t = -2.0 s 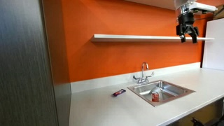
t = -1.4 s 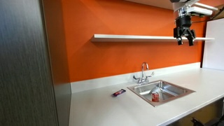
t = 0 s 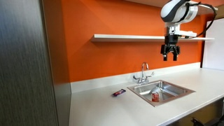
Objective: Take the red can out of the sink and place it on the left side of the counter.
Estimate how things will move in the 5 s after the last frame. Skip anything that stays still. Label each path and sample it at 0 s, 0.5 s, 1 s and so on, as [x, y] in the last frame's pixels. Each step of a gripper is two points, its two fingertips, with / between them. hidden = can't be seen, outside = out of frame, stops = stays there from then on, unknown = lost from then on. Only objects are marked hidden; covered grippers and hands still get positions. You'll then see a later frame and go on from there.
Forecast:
gripper: [174, 61]/[166, 61] [172, 69]/[163, 69] [170, 77]/[162, 79] [169, 82]/[161, 84] [167, 85]/[160, 87] [165, 88]/[158, 90] [162, 94]/[154, 96] stops

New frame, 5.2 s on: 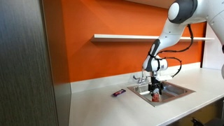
red soda can: [155, 97] [155, 97] [155, 97] [155, 97] [155, 97] [155, 97] [155, 97] [153, 96] [152, 93] [151, 90] [151, 87]
gripper: [160, 95]/[153, 96] [161, 95]/[154, 97] [159, 96]/[152, 98] [159, 96]/[152, 98] [158, 96]/[151, 98] [158, 97]/[152, 98] [157, 97]/[153, 99] [157, 97]/[152, 98] [154, 92]/[149, 93] [154, 88]/[149, 89] [154, 86]/[148, 87]

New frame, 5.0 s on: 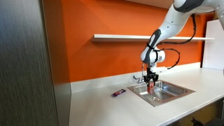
red soda can: [151, 87] [151, 86] [151, 86] [148, 87] [145, 87] [142, 90] [139, 93] [138, 96] [138, 97] stops
gripper: [154, 86]/[148, 87] [154, 84]/[149, 85] [154, 84]/[149, 86] [151, 84]/[146, 86] [148, 85]/[144, 87] [144, 87]/[140, 89] [141, 90]/[137, 93] [140, 92]/[137, 95] [140, 94]/[137, 97] stops

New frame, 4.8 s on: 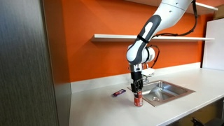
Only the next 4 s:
gripper: [140, 94]/[137, 97] [141, 92]/[136, 97] [140, 92]/[136, 96] [139, 88]/[135, 92] [139, 84]/[134, 88] [139, 81]/[134, 85] [142, 77]/[136, 80] [149, 73]/[142, 74] [156, 70]/[148, 72]

